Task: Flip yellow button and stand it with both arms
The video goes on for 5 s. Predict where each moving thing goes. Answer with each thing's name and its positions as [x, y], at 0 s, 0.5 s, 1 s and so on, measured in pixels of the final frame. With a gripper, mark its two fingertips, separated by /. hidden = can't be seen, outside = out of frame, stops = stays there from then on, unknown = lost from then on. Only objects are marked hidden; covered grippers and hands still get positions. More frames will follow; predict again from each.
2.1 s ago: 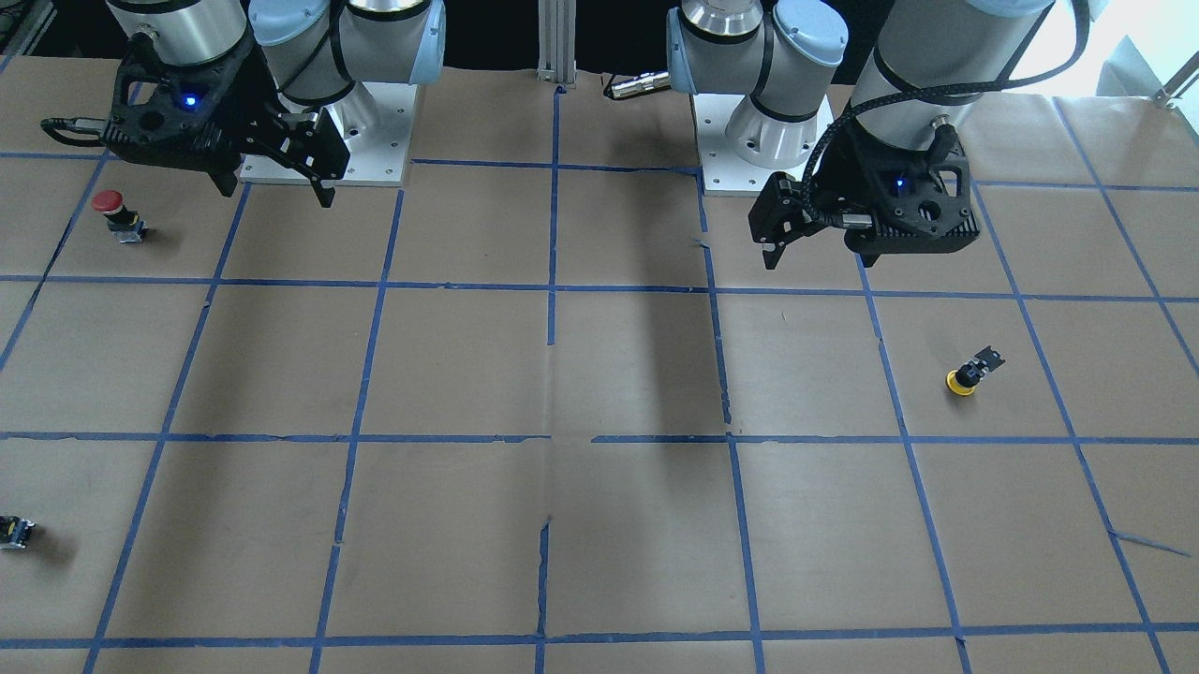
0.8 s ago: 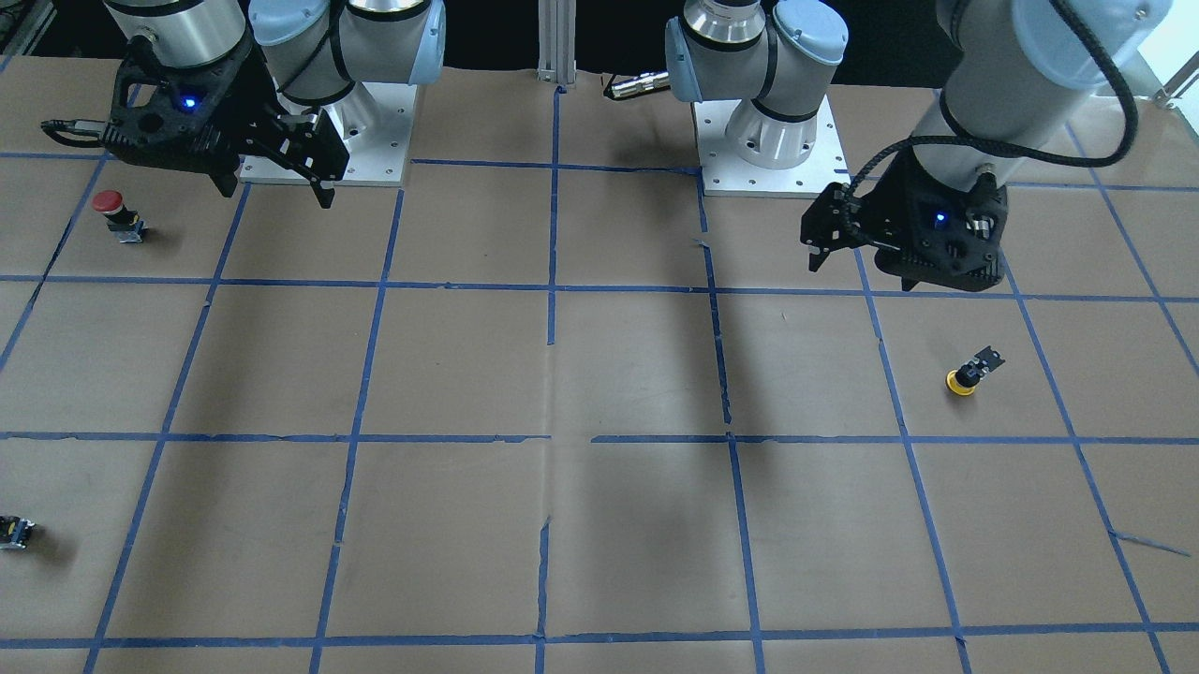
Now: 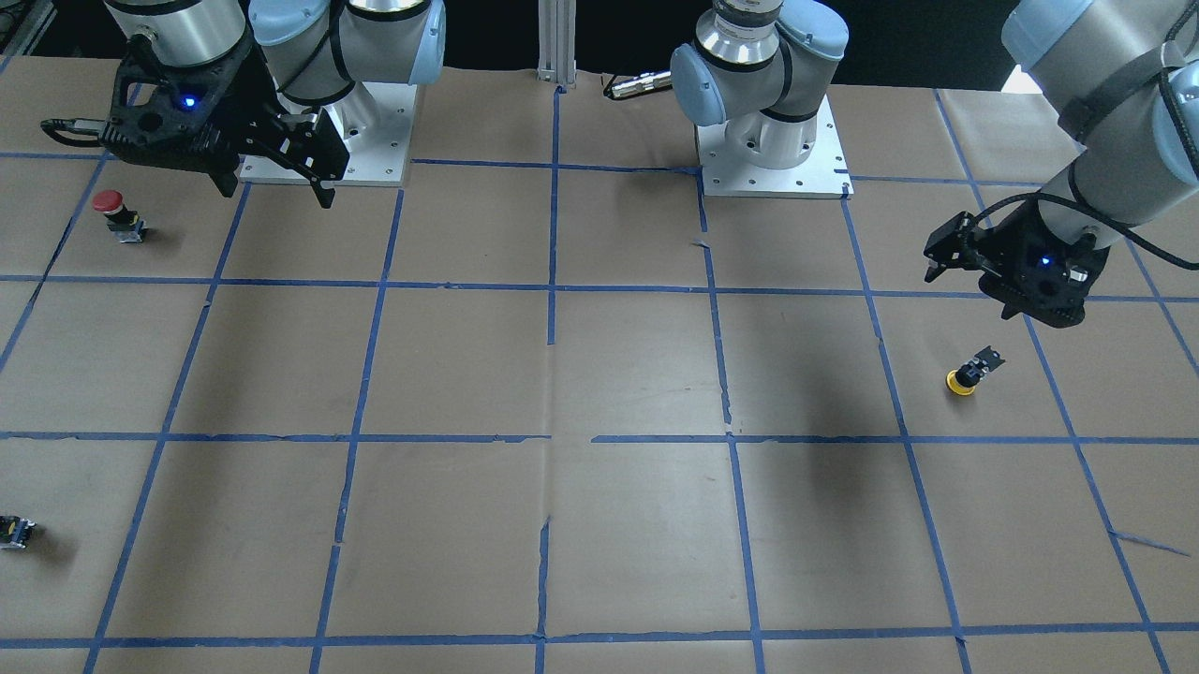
yellow push button: [974, 371] [974, 371] [974, 371] [973, 369] [971, 368] [945, 361] [899, 349] [822, 322] [678, 263] [605, 224] [572, 197]
robot's left gripper: [999, 309]/[929, 276] [1022, 341]/[960, 303] [1023, 369]/[971, 326] [1008, 380]/[961, 335] [992, 379]/[958, 344] [978, 372]/[962, 354] [913, 353]/[897, 335] [797, 315]/[780, 299] [689, 275]/[678, 257] [611, 223]/[606, 201] [575, 193]/[574, 170]
robot's right gripper: [324, 201]/[235, 191] [325, 201]/[236, 191] [325, 201]/[236, 191] [324, 201]/[235, 191] [322, 202]/[233, 192] [320, 203]/[232, 191] [320, 216]/[231, 205] [328, 241]/[248, 231] [369, 247]/[315, 237] [411, 244]/[381, 218] [444, 226]/[436, 185]

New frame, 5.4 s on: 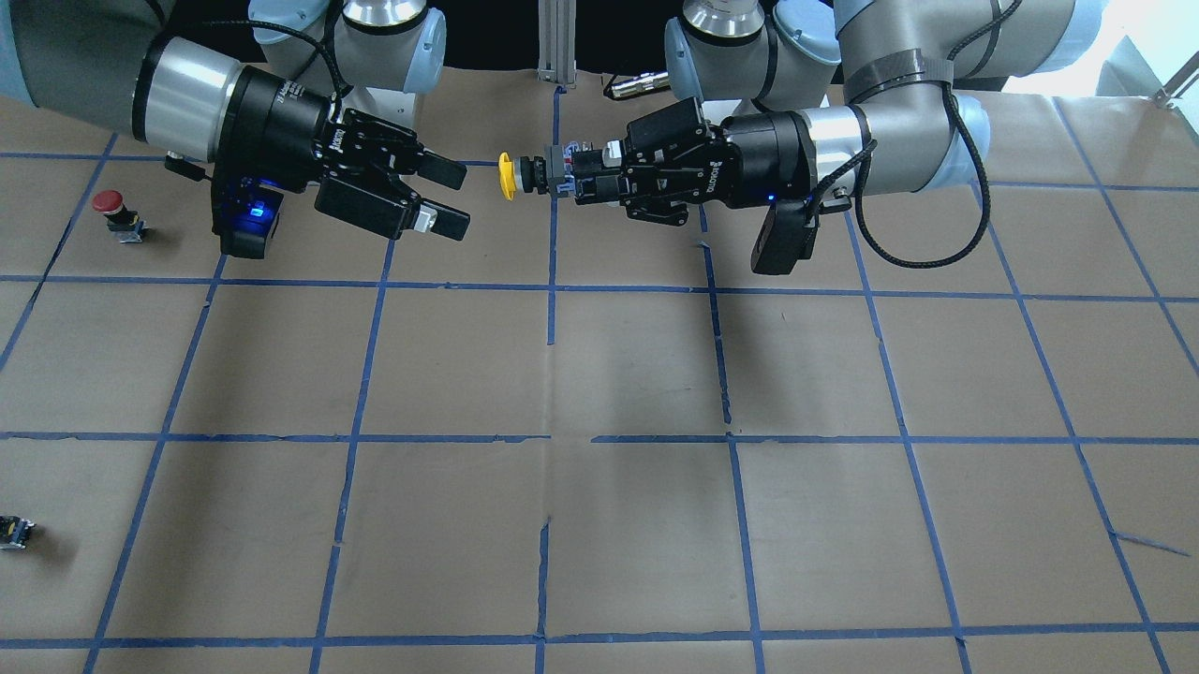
yellow push button: [543, 174] [543, 173] [543, 172] [543, 170] [542, 168] [525, 175] [463, 207] [400, 239] [328, 271] [214, 309] [101, 346]
robot's left gripper: [573, 191]/[571, 168] [573, 192]/[572, 170] [573, 190]/[572, 167] [573, 189]/[572, 166] [572, 186]/[571, 163] [573, 185]/[572, 162] [584, 200]/[582, 146] [633, 240]/[608, 197] [762, 288]/[705, 265] [845, 285]/[761, 272] [875, 272]/[787, 264]
robot's right gripper: [465, 225]/[463, 178] [514, 213]/[504, 165] [519, 208]/[509, 161] [516, 203]/[508, 160] [520, 199]/[514, 169] [521, 195]/[516, 174] [510, 200]/[507, 178] [403, 246]/[407, 224] [303, 286]/[292, 271] [167, 324]/[140, 318] [81, 356]/[45, 360]

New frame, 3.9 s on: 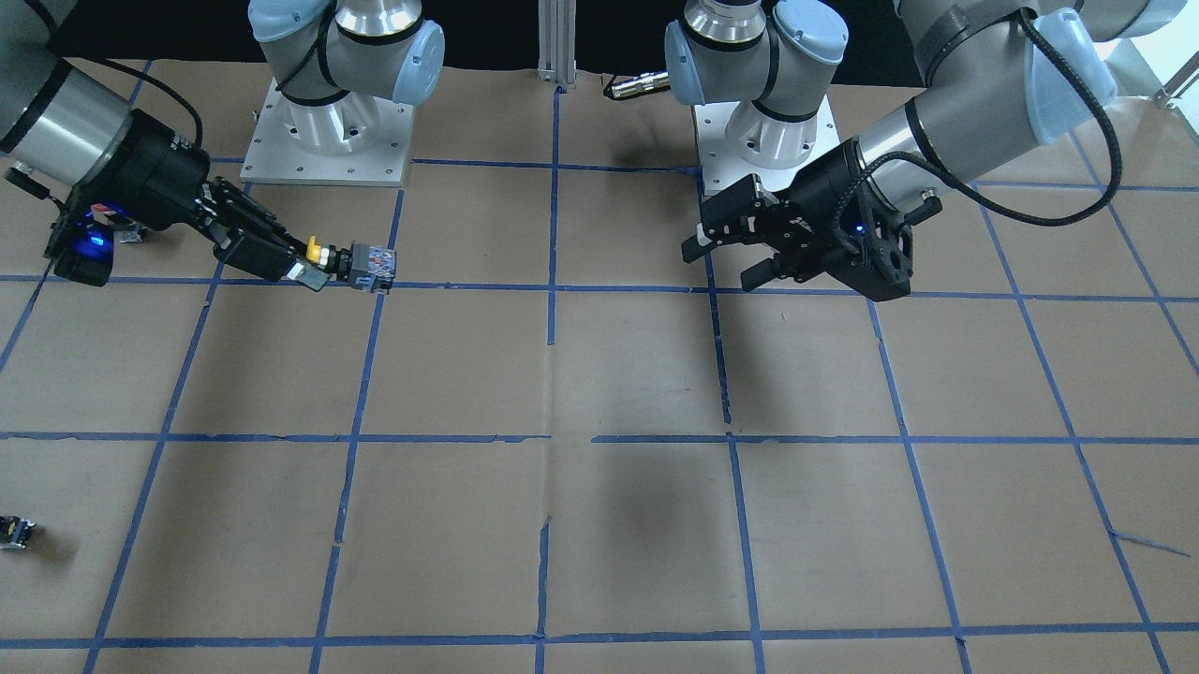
yellow push button: [350, 264] [237, 301] [123, 339] [55, 369] [45, 384] [57, 384] [59, 380] [57, 374] stops
robot's left gripper: [735, 281]/[684, 255] [839, 289]/[757, 275] [869, 272]/[781, 262] [878, 273]/[792, 269] [877, 270]/[791, 270] [876, 273]/[790, 273] stops
robot's right gripper: [326, 280]/[318, 263] [191, 315]/[168, 307] [92, 352]/[58, 354] [48, 370]/[11, 377] [48, 386]/[10, 394] [58, 384]/[20, 392] [63, 376]/[26, 383] [61, 365]/[3, 374] [67, 351]/outside [73, 324]/outside [197, 295]/[113, 292]

